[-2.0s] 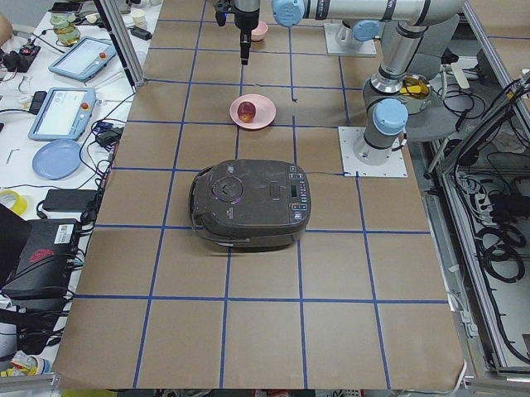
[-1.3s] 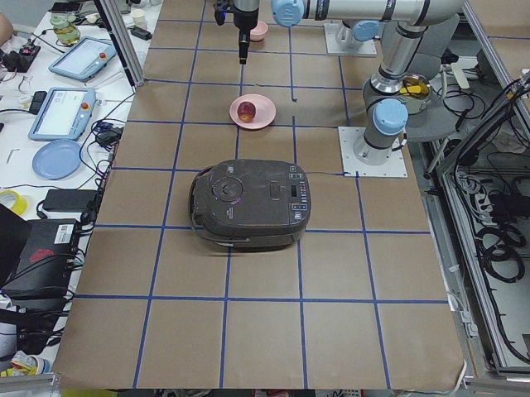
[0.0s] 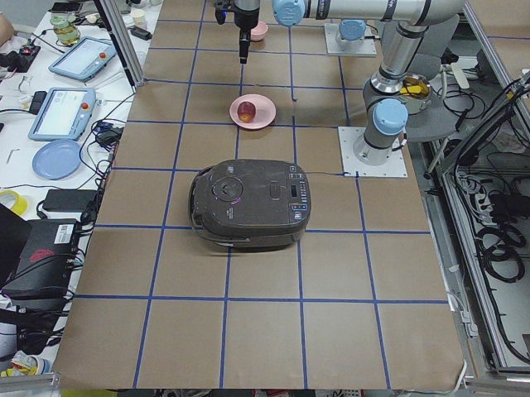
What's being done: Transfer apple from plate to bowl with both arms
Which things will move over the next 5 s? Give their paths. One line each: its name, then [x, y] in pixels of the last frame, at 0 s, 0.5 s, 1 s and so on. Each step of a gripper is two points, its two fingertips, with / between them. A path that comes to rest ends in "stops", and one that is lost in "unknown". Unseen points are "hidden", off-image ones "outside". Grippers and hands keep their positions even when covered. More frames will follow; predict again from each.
red apple: [246, 112] [246, 112] [246, 112] [246, 112] [246, 112] [246, 112] [246, 112] [241, 105] [236, 98] [243, 72] [251, 59]
small pink bowl: [256, 31] [256, 31] [256, 31] [256, 31] hidden hidden hidden hidden hidden [262, 61] [262, 61]
left gripper: [243, 64]/[244, 57] [243, 65]/[244, 58] [243, 70]/[244, 62] [243, 84]/[243, 76] [244, 96]/[244, 87] [245, 107]/[245, 98] [246, 116]/[246, 107] [241, 109]/[241, 100] [237, 102]/[237, 93] [245, 76]/[245, 67] [253, 63]/[253, 55]
right gripper: outside outside [260, 28]/[260, 23] [258, 30]/[258, 25] [258, 34]/[258, 30] [257, 38]/[257, 35] [249, 38]/[249, 35] outside outside outside outside

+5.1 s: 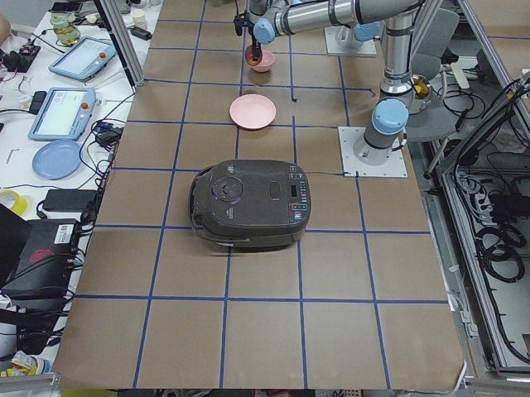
left gripper: [256, 60]/[256, 52] [259, 60]/[259, 52] [263, 60]/[263, 53] [264, 60]/[264, 53] [259, 64]/[259, 56] [250, 69]/[251, 62] stops

